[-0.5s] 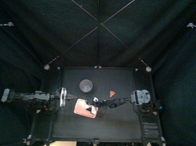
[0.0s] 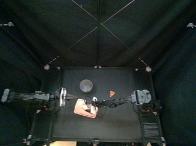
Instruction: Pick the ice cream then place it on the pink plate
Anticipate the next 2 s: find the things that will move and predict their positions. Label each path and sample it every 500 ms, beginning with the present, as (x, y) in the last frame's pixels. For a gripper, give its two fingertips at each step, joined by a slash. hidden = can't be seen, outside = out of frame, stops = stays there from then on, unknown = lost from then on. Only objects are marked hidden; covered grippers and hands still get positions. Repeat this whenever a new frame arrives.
right gripper: (85, 110)/(86, 103) (100, 106)/(100, 98) (116, 105)/(115, 96) (121, 107)/(119, 98) (122, 107)/(120, 98)

